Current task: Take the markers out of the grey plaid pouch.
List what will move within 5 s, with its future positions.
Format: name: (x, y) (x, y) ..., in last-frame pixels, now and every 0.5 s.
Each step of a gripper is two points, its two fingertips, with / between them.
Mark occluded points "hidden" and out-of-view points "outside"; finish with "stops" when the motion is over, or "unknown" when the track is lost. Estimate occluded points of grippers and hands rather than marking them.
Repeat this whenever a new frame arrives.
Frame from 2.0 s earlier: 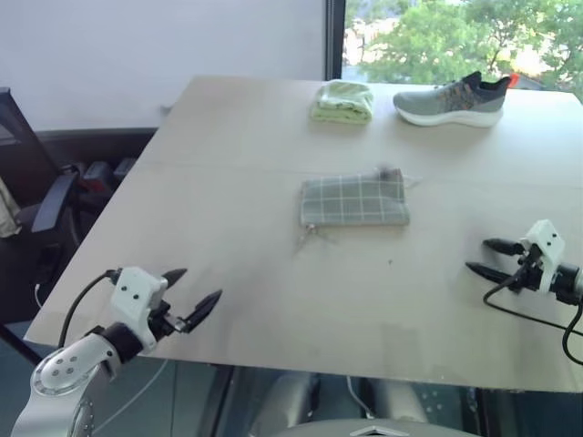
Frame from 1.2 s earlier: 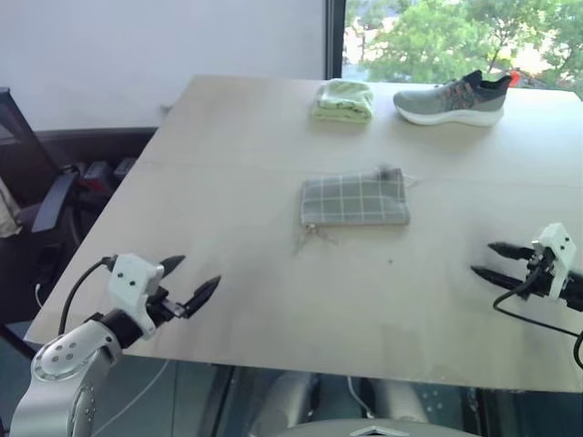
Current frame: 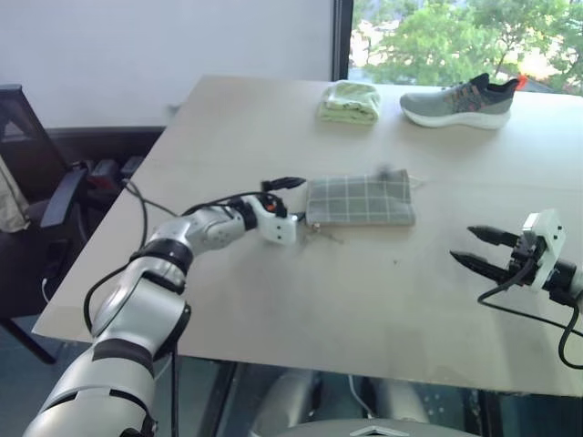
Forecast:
grey plaid pouch: (361, 199) (371, 195) (387, 196) (395, 198) (387, 190) (388, 188) (390, 187) (397, 192) stops
left gripper: (307, 180)/(308, 214) (334, 196)/(331, 215) (357, 208)/(352, 217) (365, 210)/(359, 218) (359, 201)/(355, 210) (356, 196)/(352, 205) (352, 191)/(349, 200) (359, 196)/(355, 205) (362, 195)/(358, 205) (377, 199)/(373, 209) (372, 187)/(370, 198)
right gripper: (467, 228)/(449, 251) (426, 236)/(409, 260) (387, 235)/(373, 256) (373, 229)/(371, 236) (383, 210)/(381, 215) (396, 203)/(394, 209) (410, 197)/(406, 203) (402, 202)/(398, 207) (390, 196)/(387, 199) (398, 194)/(390, 211) (395, 192)/(391, 224)

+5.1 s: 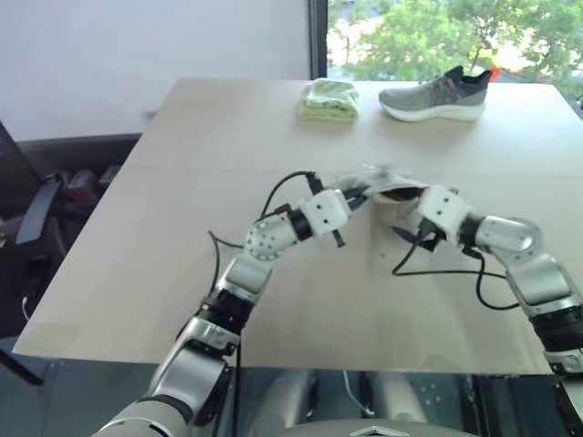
grey plaid pouch: (394, 194) (393, 194) (393, 196) (393, 197) (389, 200) (384, 201) (383, 201) (386, 203) (395, 208) (410, 220) (408, 227)
left gripper: (371, 185)/(369, 196) (372, 187)/(370, 198) (376, 190)/(376, 201) (379, 196)/(379, 206) (376, 199)/(379, 208) (372, 200)/(377, 209) (363, 203)/(368, 211) (352, 208)/(356, 216) (355, 211)/(360, 218) (366, 218)/(373, 227) (373, 229)/(378, 237)
right gripper: (394, 191)/(391, 227) (396, 193)/(392, 218) (396, 195)/(392, 207) (393, 196)/(390, 202) (384, 196)/(380, 209) (379, 198)/(375, 211) (379, 203)/(375, 211) (380, 207)/(375, 214) (392, 202)/(386, 219) (407, 214)/(404, 231) (387, 228)/(389, 242)

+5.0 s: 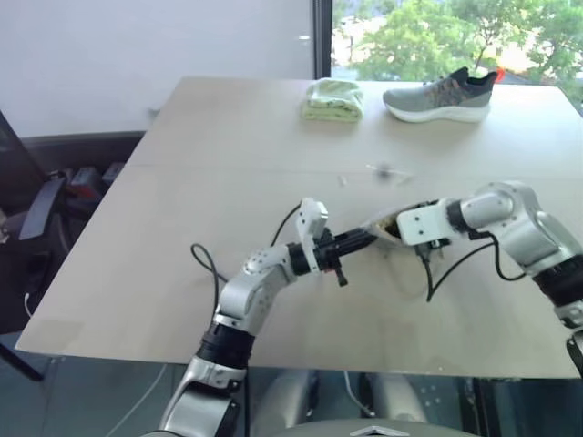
grey plaid pouch: (408, 227) (407, 226) (390, 230) (392, 225) (394, 219) (399, 221) (407, 233) (413, 244) (405, 247) (402, 246) (398, 243)
black marker with red cap: hidden hidden (405, 236) (433, 235) (468, 235) (485, 236) (483, 236) stops
light green marker: hidden hidden hidden hidden (395, 216) (395, 217) hidden hidden hidden hidden (405, 243)
left gripper: (373, 229)/(378, 237) (370, 227)/(374, 235) (357, 229)/(361, 233) (356, 226)/(361, 229) (355, 223)/(359, 227) (358, 227)/(364, 231) (368, 238)/(375, 244) (375, 248)/(382, 255) (370, 250)/(376, 256) (366, 249)/(371, 256) (359, 251)/(363, 258)
right gripper: (387, 228)/(389, 242) (387, 226)/(387, 233) (397, 227)/(394, 243) (415, 205)/(408, 223) (436, 178)/(427, 198) (422, 187)/(419, 196) (413, 214)/(410, 223) (402, 238)/(400, 248) (388, 248)/(389, 257) (389, 244)/(388, 253) (389, 235)/(385, 252)

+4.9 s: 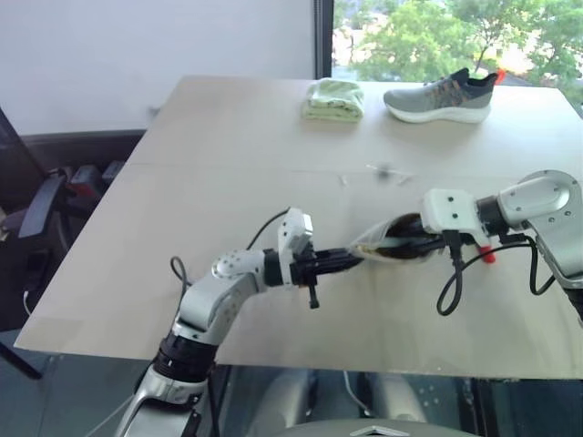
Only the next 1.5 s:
grey plaid pouch: (397, 241) (401, 248) (395, 239) (335, 174)
light green marker: (404, 242) (412, 246) (411, 230) (482, 189)
left gripper: (359, 251)/(363, 259) (359, 249)/(363, 255) (353, 236)/(358, 240) (306, 182)/(311, 186)
right gripper: (387, 235)/(382, 251) (397, 238)/(396, 256) (409, 220)/(408, 239) (483, 180)/(478, 191)

